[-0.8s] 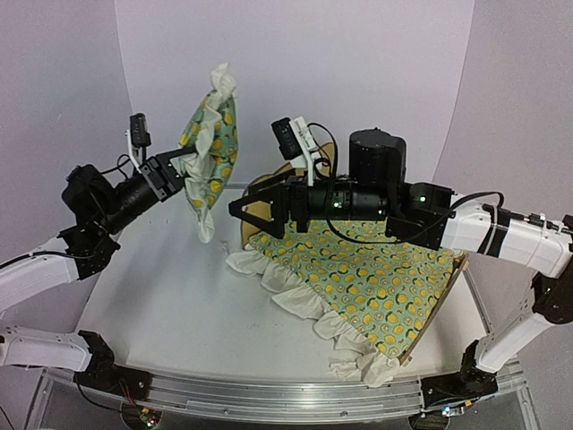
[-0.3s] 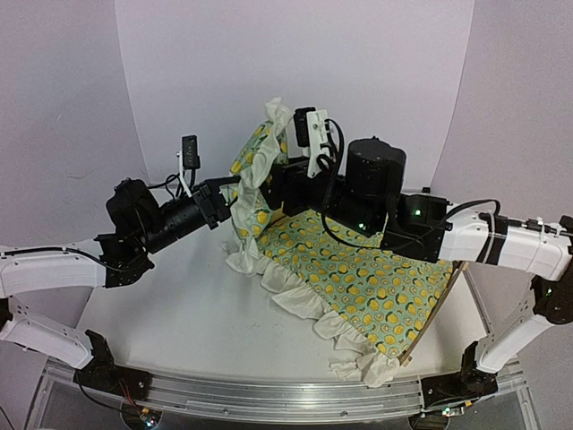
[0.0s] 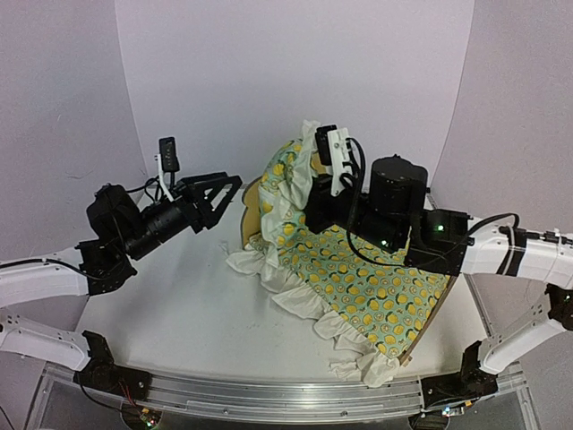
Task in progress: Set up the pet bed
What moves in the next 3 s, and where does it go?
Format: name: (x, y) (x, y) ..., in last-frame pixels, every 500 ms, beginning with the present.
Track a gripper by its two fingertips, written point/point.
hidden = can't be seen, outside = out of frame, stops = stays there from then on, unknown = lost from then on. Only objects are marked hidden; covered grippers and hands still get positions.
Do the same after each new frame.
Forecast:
lemon-print pillow with white ruffle: (289, 191) (338, 187) (320, 211) (318, 213) stops
robot's left gripper: (226, 175)/(239, 179) (184, 185)/(203, 191) (172, 183)/(189, 190) (168, 186)/(184, 192) (166, 187)/(181, 192) (171, 190)/(188, 194) (96, 176)/(131, 165)
robot's right gripper: (290, 181)/(293, 180) (339, 194)/(340, 188) (321, 218)/(319, 216) (318, 221)/(312, 215) (319, 230)/(303, 207) (341, 221)/(329, 183) (426, 170)/(462, 167)

